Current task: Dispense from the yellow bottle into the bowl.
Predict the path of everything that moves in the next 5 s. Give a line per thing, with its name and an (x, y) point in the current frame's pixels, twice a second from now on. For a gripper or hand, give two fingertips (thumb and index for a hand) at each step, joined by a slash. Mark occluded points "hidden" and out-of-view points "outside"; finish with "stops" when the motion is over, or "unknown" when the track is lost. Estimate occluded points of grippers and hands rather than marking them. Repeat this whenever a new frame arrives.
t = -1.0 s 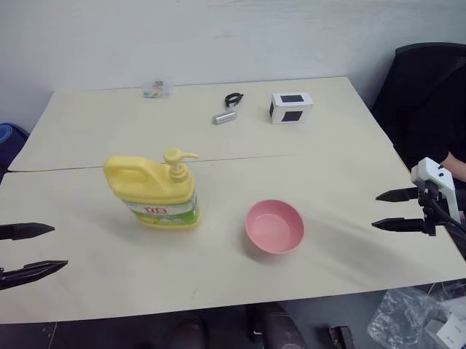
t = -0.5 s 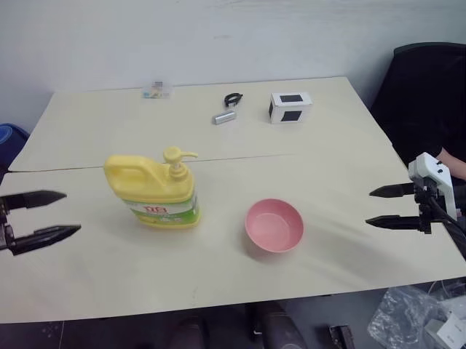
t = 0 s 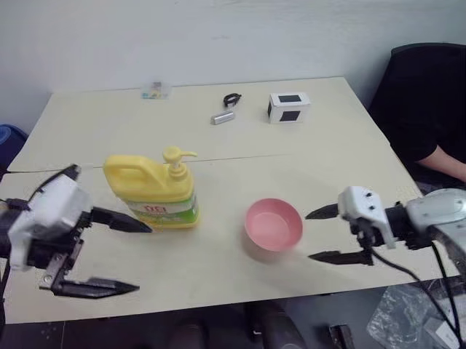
pink bowl: (275, 226) (274, 226) (273, 223) (263, 204) (238, 164) (223, 162) (215, 156) (210, 148) (210, 147) (210, 152) (211, 158)
left gripper: (153, 230)/(140, 288) (175, 229)/(166, 281) (190, 216)/(184, 268) (183, 189)/(178, 232) (150, 123)/(154, 145) (161, 137)/(161, 142) (175, 144)/(176, 149) (179, 138)/(180, 143) (181, 139)/(182, 144) (180, 143)/(181, 149) (180, 149)/(181, 154)
right gripper: (304, 217)/(307, 257) (268, 236)/(267, 255) (264, 241)/(262, 250) (258, 222)/(254, 229) (242, 183)/(240, 193) (232, 180)/(231, 191) (228, 175)/(227, 186) (224, 168)/(223, 179) (225, 167)/(224, 179) (226, 172)/(226, 183) (228, 179)/(228, 189)
human hand: outside outside outside outside outside outside (451, 214)/(449, 222) outside outside outside (444, 208)/(443, 215)

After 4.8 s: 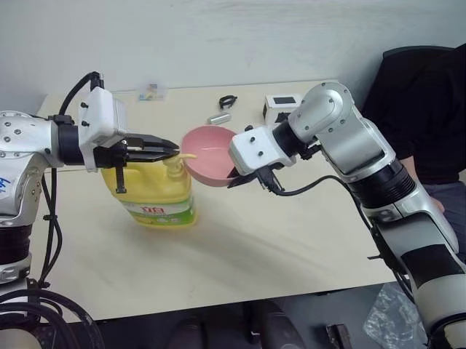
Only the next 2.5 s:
pink bowl: (210, 156) (213, 161) (219, 166) (242, 183) (254, 197) (256, 201)
left gripper: (179, 147)/(180, 153) (182, 151)/(183, 157) (154, 120)/(161, 144) (83, 166)/(95, 208) (42, 217)/(58, 265) (46, 223)/(62, 268)
right gripper: (227, 177)/(227, 188) (229, 182)/(229, 192) (234, 187)/(234, 197) (250, 203)/(249, 211) (257, 208)/(260, 226) (269, 197)/(279, 230)

